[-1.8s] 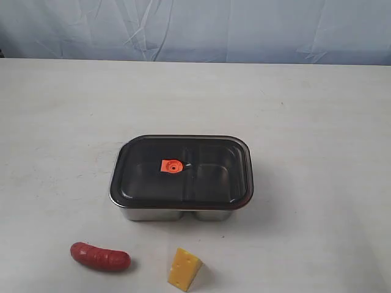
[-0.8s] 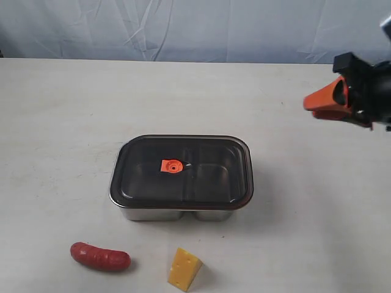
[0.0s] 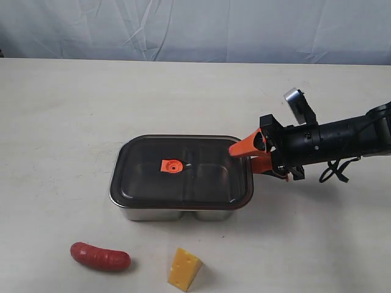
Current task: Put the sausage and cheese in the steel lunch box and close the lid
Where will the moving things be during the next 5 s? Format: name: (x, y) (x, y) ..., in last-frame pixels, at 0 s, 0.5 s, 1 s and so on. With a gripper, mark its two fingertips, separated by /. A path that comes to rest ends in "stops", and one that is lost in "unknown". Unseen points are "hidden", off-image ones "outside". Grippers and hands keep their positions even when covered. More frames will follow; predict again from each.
tinted lid with orange valve: (181, 172) (181, 172) (181, 172) (179, 172) (178, 169) (188, 142) (229, 89) (297, 62) (303, 80) (289, 103) (291, 128)
robot's right gripper: (231, 149)/(244, 165) (233, 150)/(246, 165) (233, 152)/(246, 167) (238, 159)/(242, 164) (236, 154)/(238, 157) (249, 135)/(250, 139) (274, 83)/(277, 86) (353, 30)/(359, 29) (341, 57)/(345, 52) (305, 98)/(306, 93) (291, 140)/(292, 137)

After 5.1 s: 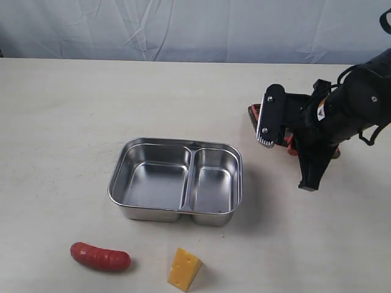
tinted lid with orange valve: (292, 133) (292, 137) (292, 142) (292, 146) stops
red sausage: (100, 257) (100, 257) (100, 257) (100, 257) (100, 257) (100, 257) (100, 257) (100, 257) (112, 231) (137, 176) (147, 162)
robot's left gripper: outside outside outside outside outside (68, 196)/(68, 205) (102, 241)/(89, 281) (107, 254)/(95, 287) (96, 278)/outside (148, 147)/(158, 165) (151, 158)/(163, 173)
robot's right gripper: (292, 152)/(293, 149) (286, 169)/(296, 149) (277, 112)/(277, 112) (287, 144)/(287, 144) (298, 189)/(298, 189) (297, 182)/(298, 182) (300, 180)/(300, 180) (300, 180)/(300, 180) (300, 180)/(300, 180) (300, 184)/(301, 184) (301, 186)/(301, 186)

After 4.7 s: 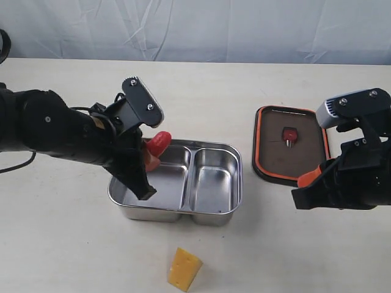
red sausage: (147, 154) (147, 167) (148, 180) (144, 186) (141, 187) (143, 187) (143, 187) (143, 187) (143, 187) (143, 187) hidden
yellow cheese wedge: (185, 269) (185, 269) (185, 269) (185, 269) (185, 269) (185, 269) (185, 269) (186, 272) (191, 271) (194, 259) (204, 202)
robot's left gripper: (150, 151)/(161, 168) (151, 161)/(163, 177) (151, 171)/(168, 194) (156, 215)/(175, 237) (170, 234)/(192, 258) (163, 230)/(187, 255) (168, 241)/(193, 263) (188, 255)/(212, 283) (182, 271)/(200, 292) (185, 259)/(202, 284) (199, 198)/(216, 223)

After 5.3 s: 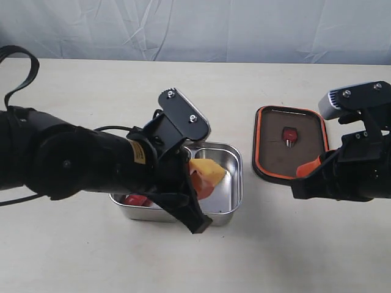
yellow cheese wedge: (206, 173) (198, 158) (204, 162) (209, 168) (213, 179) (217, 190) stops
robot's left gripper: (199, 174)/(217, 196) (190, 159)/(208, 178) (190, 168)/(207, 187) (201, 163)/(218, 183) (200, 172)/(216, 191) (197, 171)/(219, 197) (195, 150)/(195, 151) (164, 154)/(164, 155) (164, 152)/(164, 152) (163, 154)/(164, 154) (165, 163)/(166, 164)
robot's right gripper: (300, 175)/(300, 175) (300, 171)/(300, 171) (300, 163)/(300, 163) (300, 161)/(300, 161) (300, 160)/(300, 160) (300, 156)/(300, 156) (365, 136)/(385, 141) (328, 155)/(354, 161) (326, 167)/(341, 171) (321, 175)/(333, 177) (326, 175)/(334, 176)

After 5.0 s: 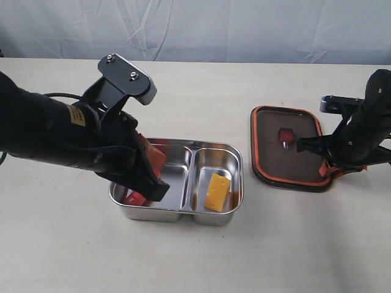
tinted lid with orange valve: (290, 148) (298, 127) (280, 100) (260, 80) (217, 76) (180, 81) (175, 81) (151, 89) (144, 67) (151, 54) (169, 48)
robot's left gripper: (165, 163)/(166, 164) (142, 151)/(165, 162) (140, 113)/(164, 113) (156, 79)/(172, 65) (157, 67)/(172, 51) (153, 66)/(167, 54) (151, 66)/(157, 62) (132, 86)/(138, 87) (118, 48)/(125, 56) (122, 39)/(128, 50) (145, 38)/(150, 50)
robot's right gripper: (326, 175)/(334, 176) (338, 152)/(347, 152) (336, 130)/(344, 129) (296, 112)/(303, 113) (261, 113)/(268, 113) (232, 116)/(239, 115) (232, 115)/(239, 115) (236, 63)/(262, 79) (222, 14)/(236, 51) (216, 2)/(227, 44) outside/(225, 40)

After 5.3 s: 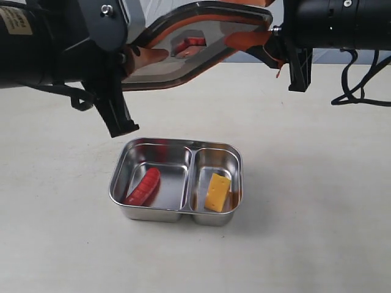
tinted lid with orange valve: (186, 46) (204, 50) (221, 54) (231, 67) (213, 115) (202, 150) (204, 160) (201, 157) (192, 145) (184, 132) (181, 128)
robot's left gripper: (162, 39)/(167, 52) (160, 48)/(165, 68) (150, 70)/(155, 119) (72, 65)/(96, 109) (59, 89)/(86, 121) (38, 73)/(68, 103) (38, 73)/(68, 103) (43, 78)/(68, 102) (45, 66)/(46, 66) (84, 87)/(84, 87) (85, 100)/(90, 94)
robot's right gripper: outside/(225, 39) (219, 6)/(224, 31) (232, 12)/(236, 22) (266, 40)/(271, 48) (235, 88)/(237, 94) (232, 121)/(235, 126) (232, 134)/(235, 138) (232, 132)/(234, 137) (231, 112)/(234, 117) (217, 101)/(220, 105) (216, 98)/(219, 102)

